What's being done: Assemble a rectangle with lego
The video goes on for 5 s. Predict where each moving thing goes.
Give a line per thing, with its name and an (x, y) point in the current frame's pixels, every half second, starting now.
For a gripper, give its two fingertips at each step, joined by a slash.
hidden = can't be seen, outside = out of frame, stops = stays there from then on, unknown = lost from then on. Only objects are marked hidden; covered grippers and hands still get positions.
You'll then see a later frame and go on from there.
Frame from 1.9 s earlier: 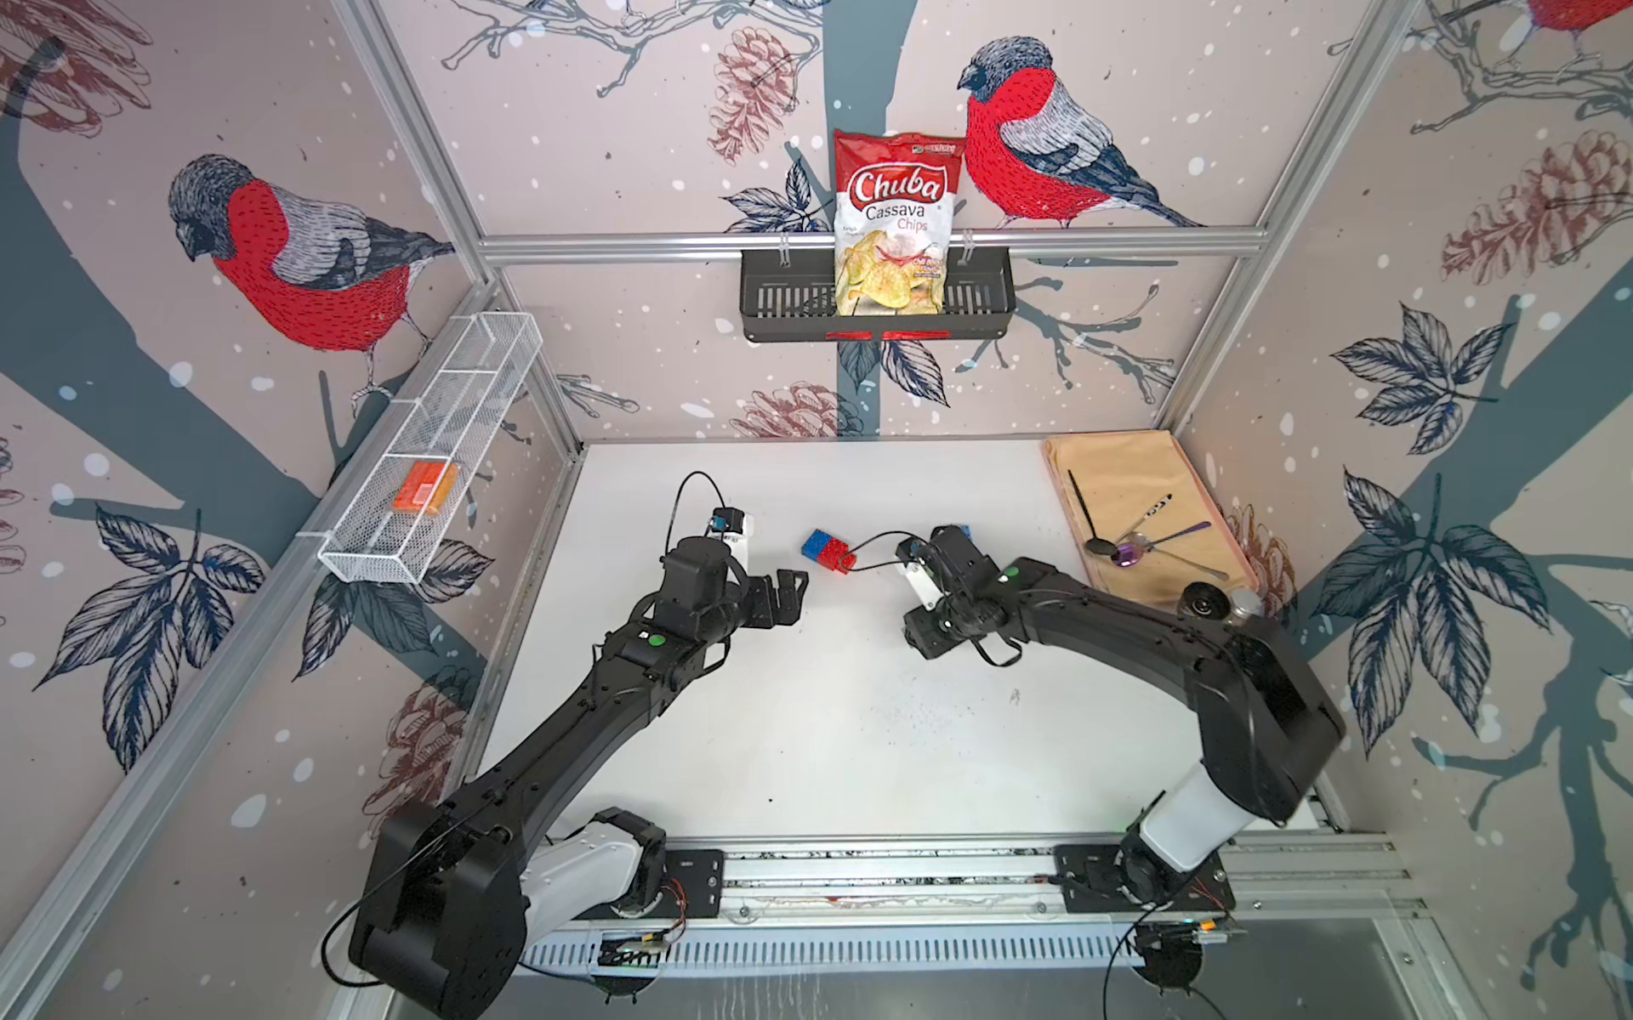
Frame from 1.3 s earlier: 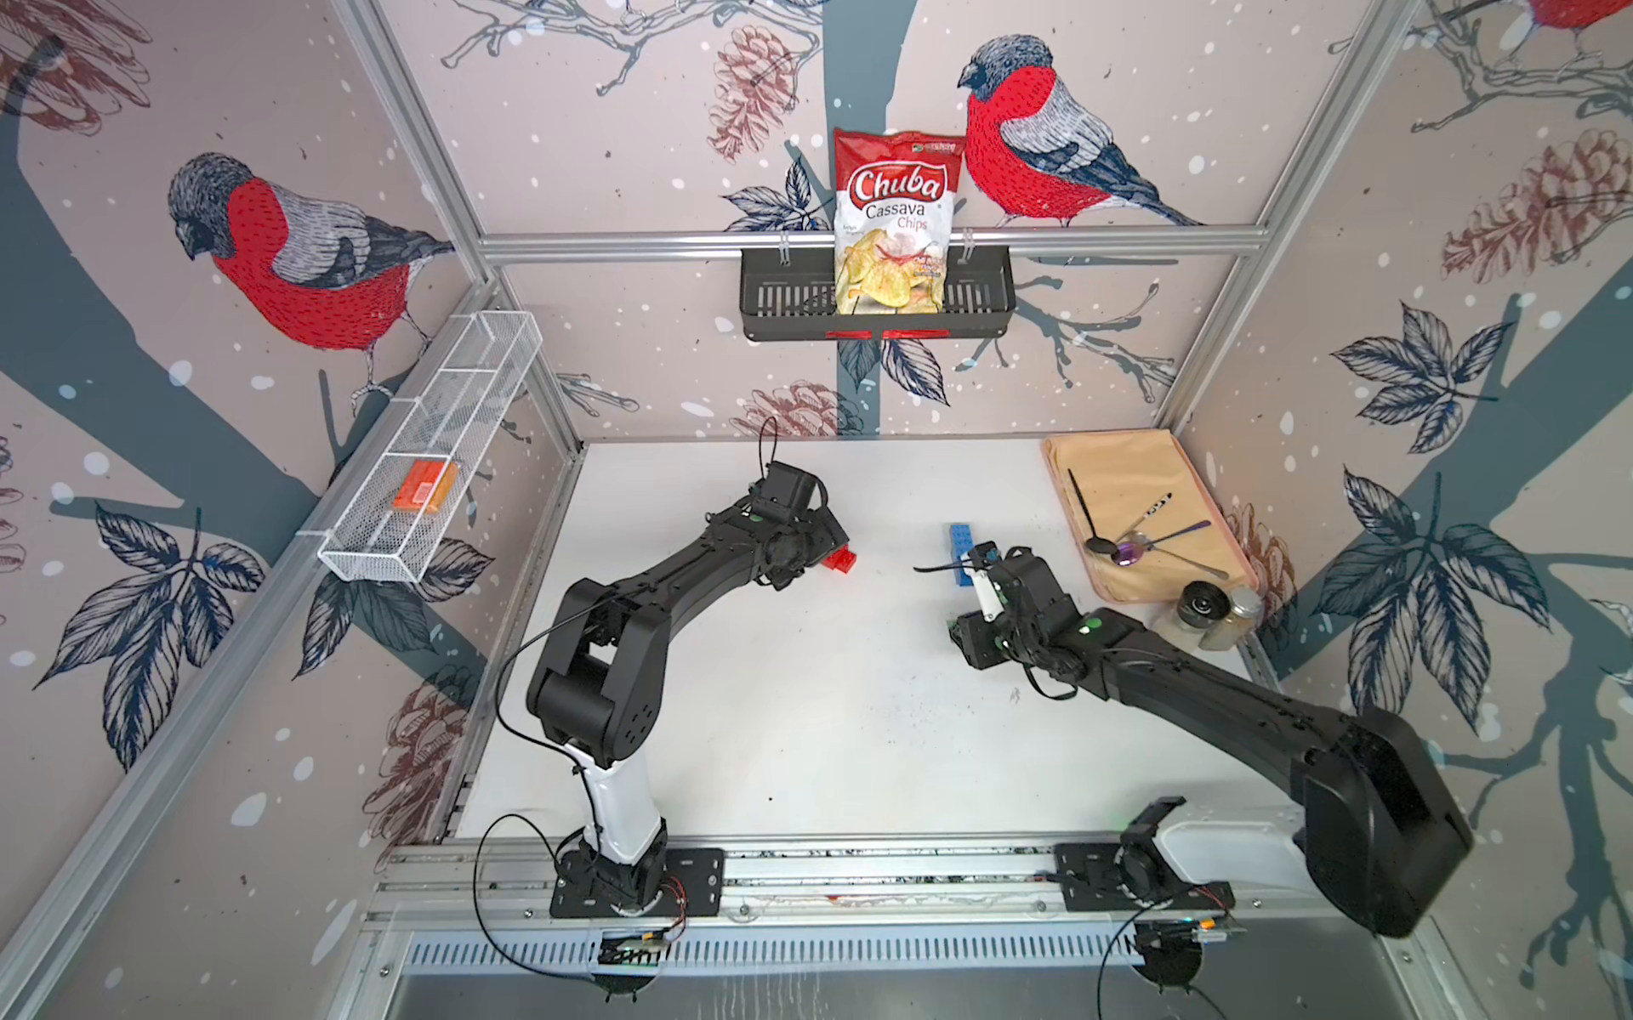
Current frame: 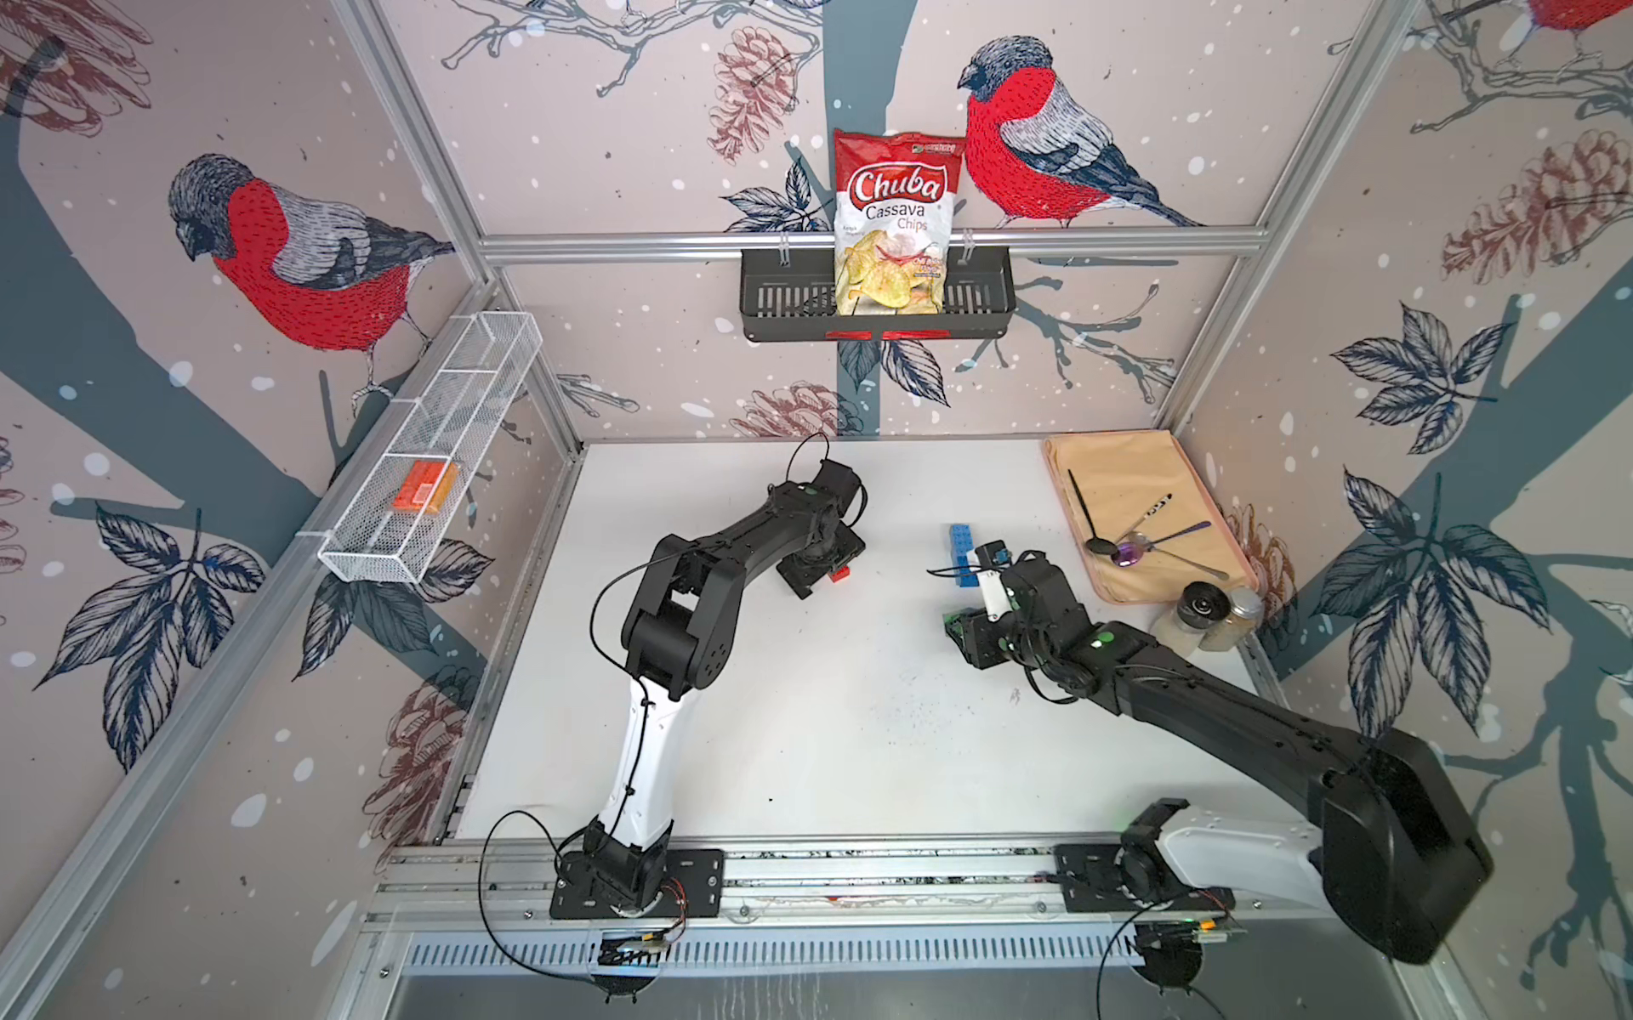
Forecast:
blue and red lego block: (832, 561) hidden (825, 561) (840, 613) hidden hidden (847, 648) stops
robot's left gripper: (808, 589)/(847, 557) (802, 587)/(847, 566) (809, 557)/(834, 555) (826, 620)/(854, 619) (831, 655)/(859, 651) (826, 656)/(868, 650) (821, 655)/(868, 650) (813, 613)/(863, 617) (780, 617)/(829, 618) (781, 617)/(830, 617) (763, 618)/(811, 614)
robot's right gripper: (948, 627)/(974, 620) (946, 626)/(973, 619) (938, 627)/(964, 619) (932, 623)/(959, 615) (935, 634)/(962, 627) (934, 658)/(961, 652) (919, 662)/(957, 651) (928, 670)/(965, 658) (925, 675)/(959, 666) (921, 662)/(954, 656) (904, 658)/(934, 652)

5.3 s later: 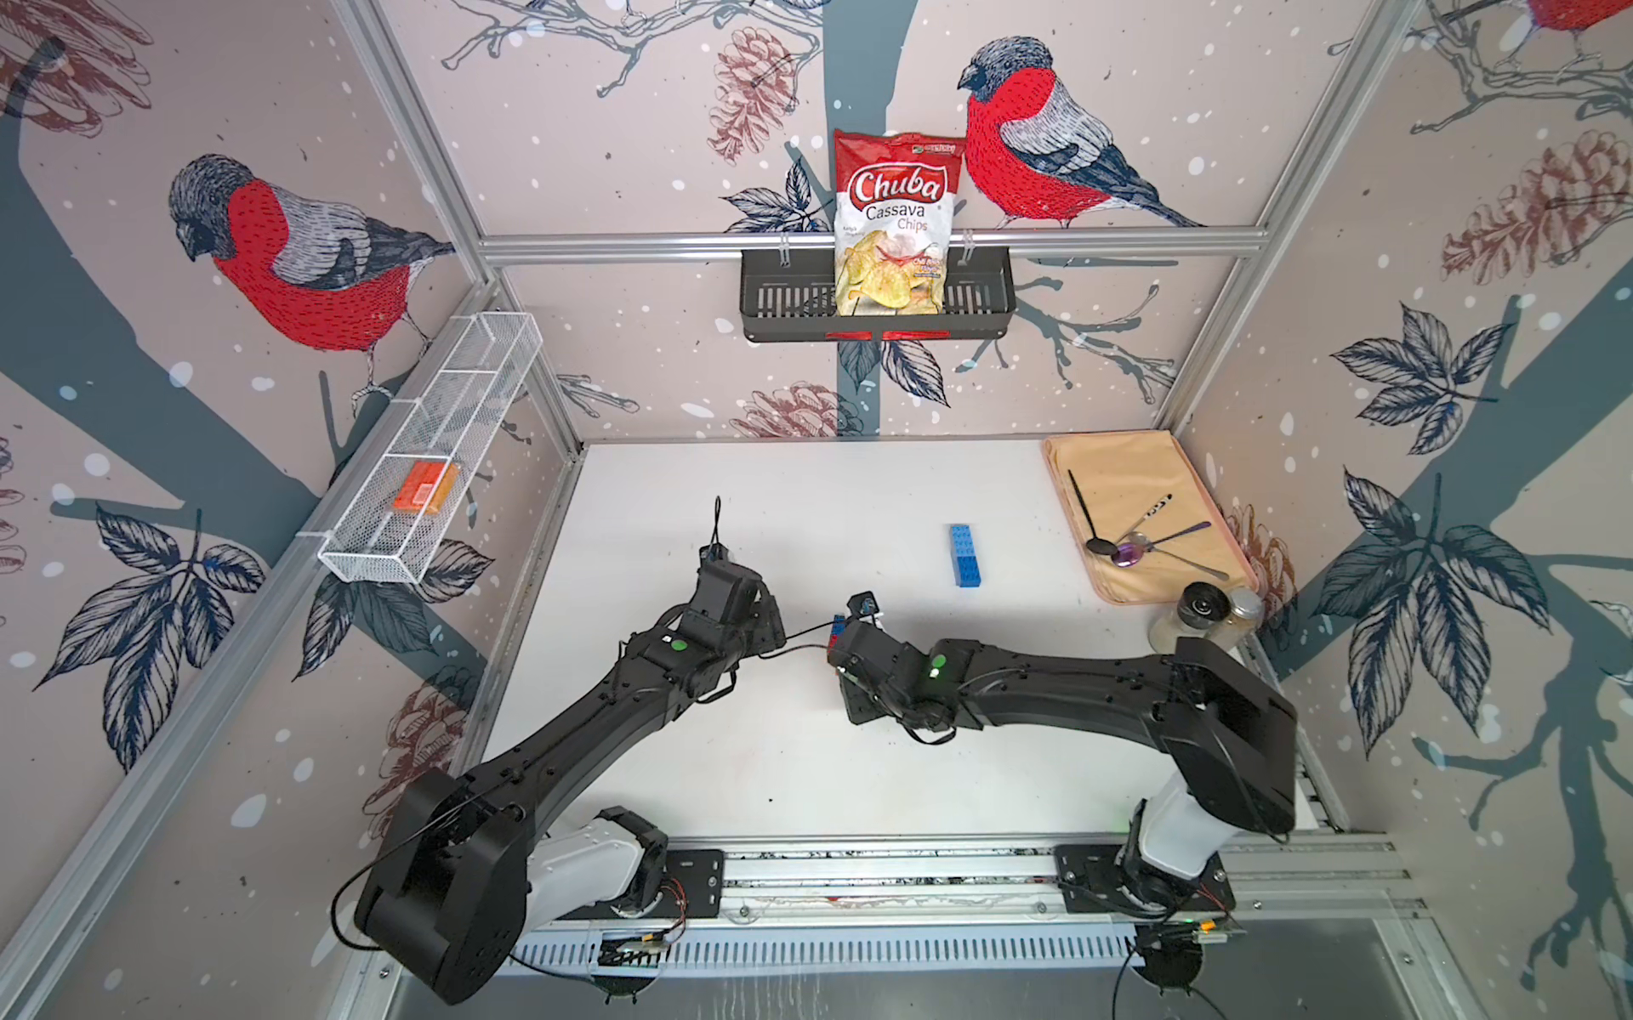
robot's right gripper: (844, 685)/(874, 677) (819, 679)/(851, 675) (830, 670)/(862, 668) (823, 666)/(854, 664) (833, 663)/(864, 659) (831, 665)/(861, 656) (836, 662)/(866, 653) (838, 660)/(867, 648) (844, 666)/(870, 651) (845, 664)/(871, 649) (841, 653)/(883, 627)

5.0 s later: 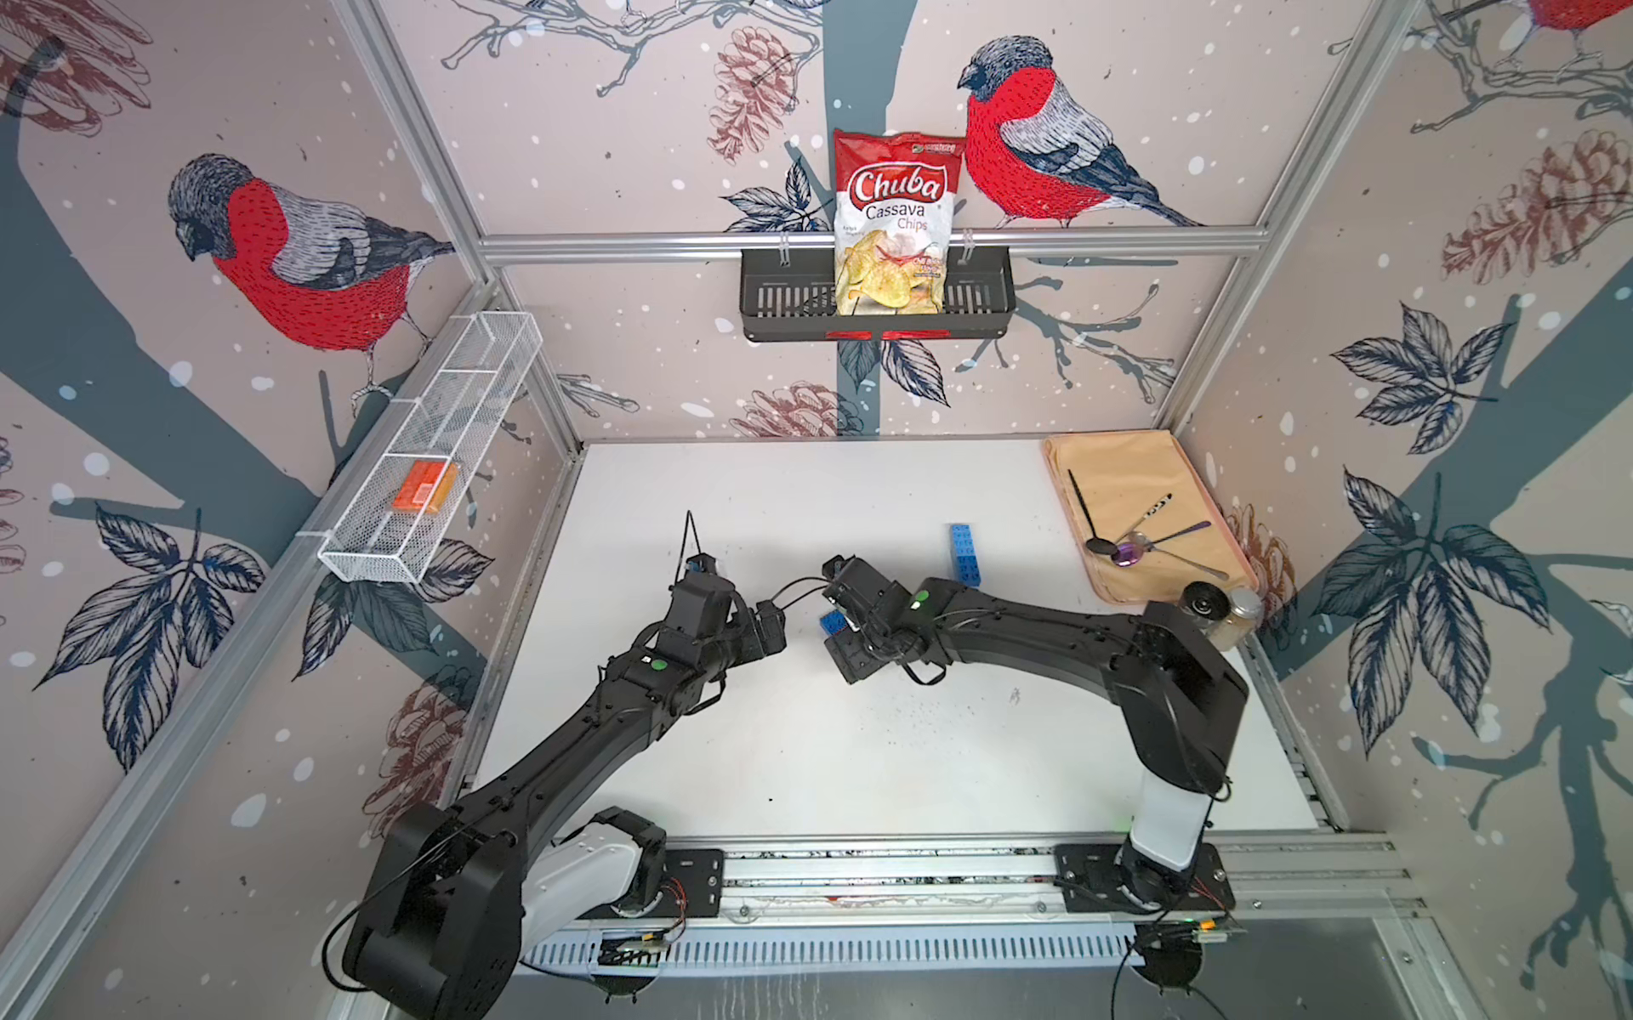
robot's left gripper: (726, 634)/(781, 616) (783, 641)/(834, 614) (830, 637)/(879, 607) (822, 633)/(875, 611) (816, 627)/(872, 613) (820, 642)/(874, 620) (826, 629)/(884, 612) (835, 627)/(896, 611) (851, 535)/(914, 558) (805, 520)/(867, 557) (806, 534)/(809, 535)
robot's right gripper: (839, 656)/(880, 630) (954, 615)/(1002, 612) (973, 618)/(1020, 621) (982, 616)/(1026, 621) (981, 620)/(1024, 624) (981, 622)/(1021, 625) (983, 622)/(1024, 627) (983, 620)/(1023, 624) (994, 592)/(1040, 593) (1000, 580)/(1057, 582) (1019, 565)/(1073, 578)

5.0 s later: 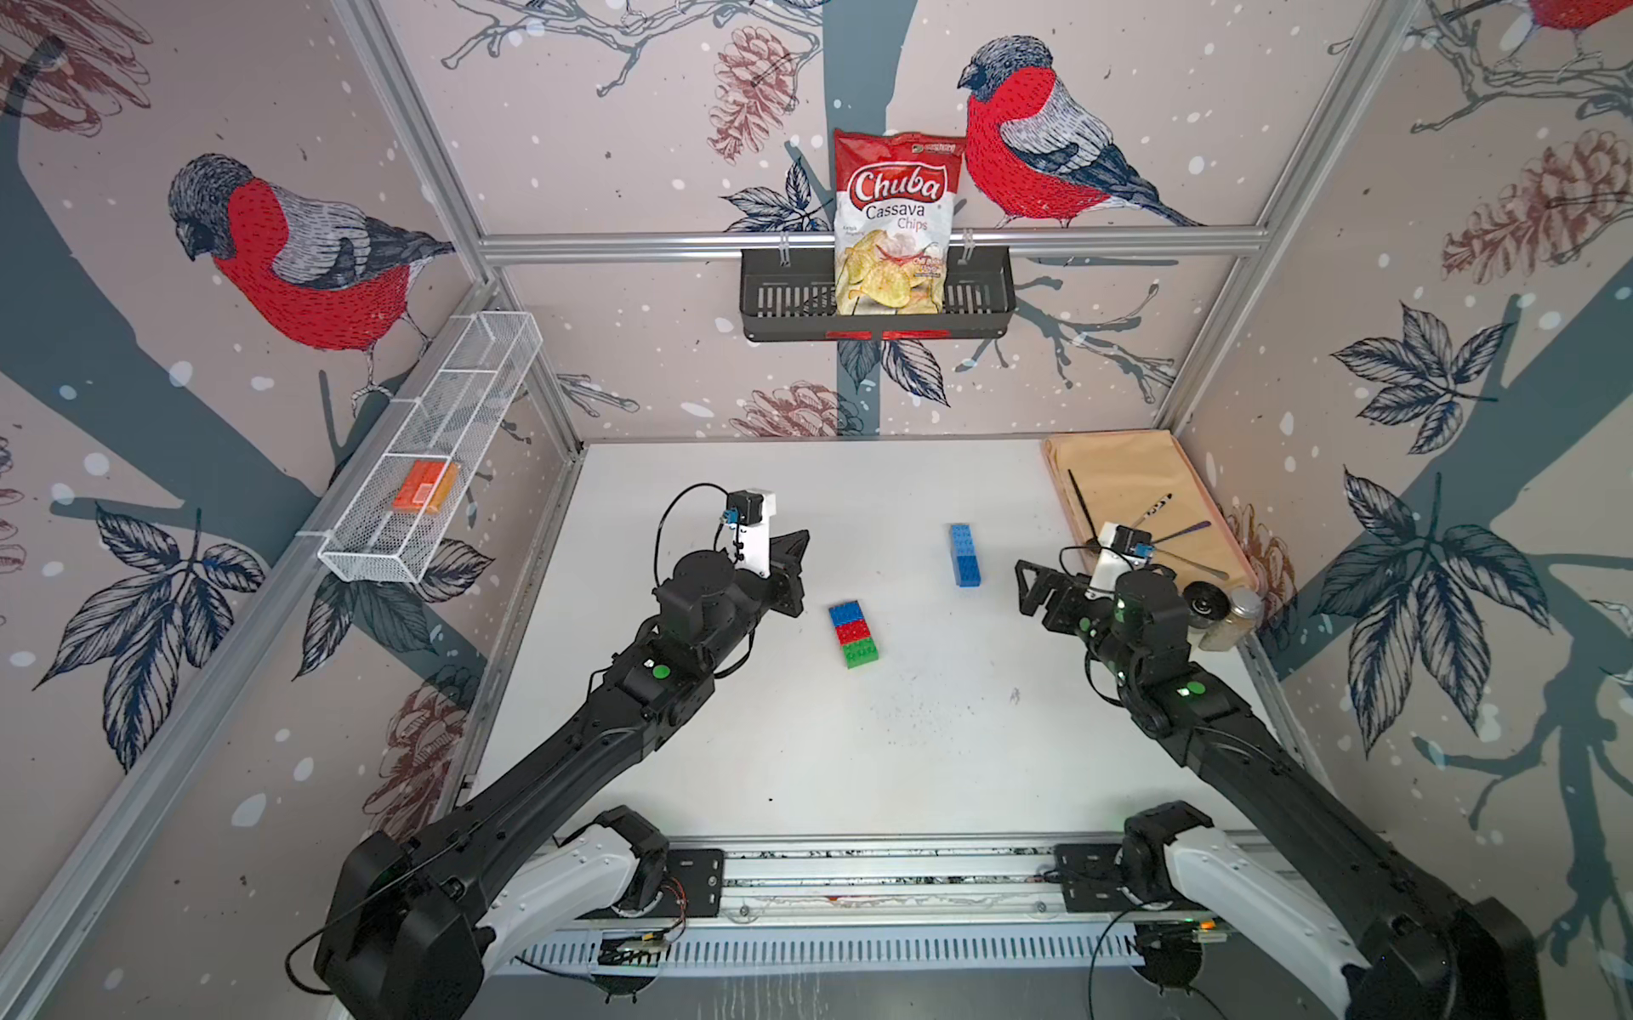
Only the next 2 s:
robot's left gripper: (806, 534)/(809, 535) (804, 577)/(806, 576) (688, 597)/(690, 597) (634, 596)/(696, 588) (627, 580)/(690, 573)
robot's right gripper: (1019, 565)/(1073, 578) (1026, 571)/(1078, 589) (1051, 594)/(1107, 615) (1087, 589)/(1153, 609) (1100, 587)/(1164, 604)

